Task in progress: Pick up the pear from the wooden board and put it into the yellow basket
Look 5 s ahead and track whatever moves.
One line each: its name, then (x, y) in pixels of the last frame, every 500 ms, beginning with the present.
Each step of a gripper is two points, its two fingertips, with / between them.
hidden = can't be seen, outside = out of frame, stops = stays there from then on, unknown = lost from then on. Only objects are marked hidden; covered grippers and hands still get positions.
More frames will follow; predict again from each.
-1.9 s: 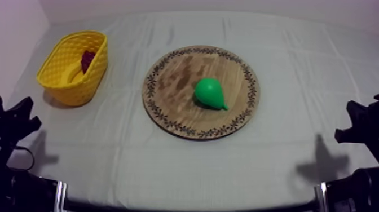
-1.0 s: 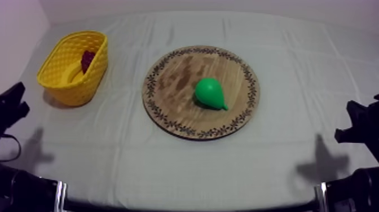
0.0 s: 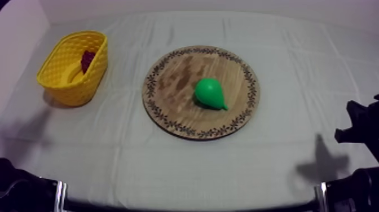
robot's left gripper: outside outside outside (167, 36)/(167, 36) (166, 54)/(192, 55) (160, 69)/(211, 68) (169, 75)/(217, 75) (182, 85)/(225, 86) (186, 87)/(226, 91) (186, 90)/(224, 97) (191, 91)/(220, 97)

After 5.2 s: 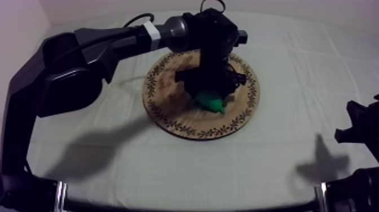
green pear: (209, 97) (192, 80) (175, 63) (149, 48) (85, 41) (65, 41) (62, 56) (70, 69) (74, 75) stops
robot's left gripper: (191, 91)/(219, 97) (192, 87)/(219, 92) (179, 65)/(207, 68) (136, 47)/(166, 48) (77, 43)/(105, 41) (56, 42)/(81, 37) (54, 60)/(77, 56) (54, 63)/(79, 59) (47, 60)/(81, 51) (40, 43)/(60, 38) (24, 50)/(29, 49)

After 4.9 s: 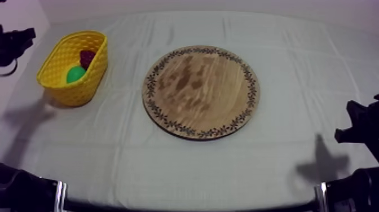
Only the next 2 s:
robot's left gripper: (27, 45)/(33, 43) (27, 81)/(29, 80) (33, 98)/(35, 98) stops

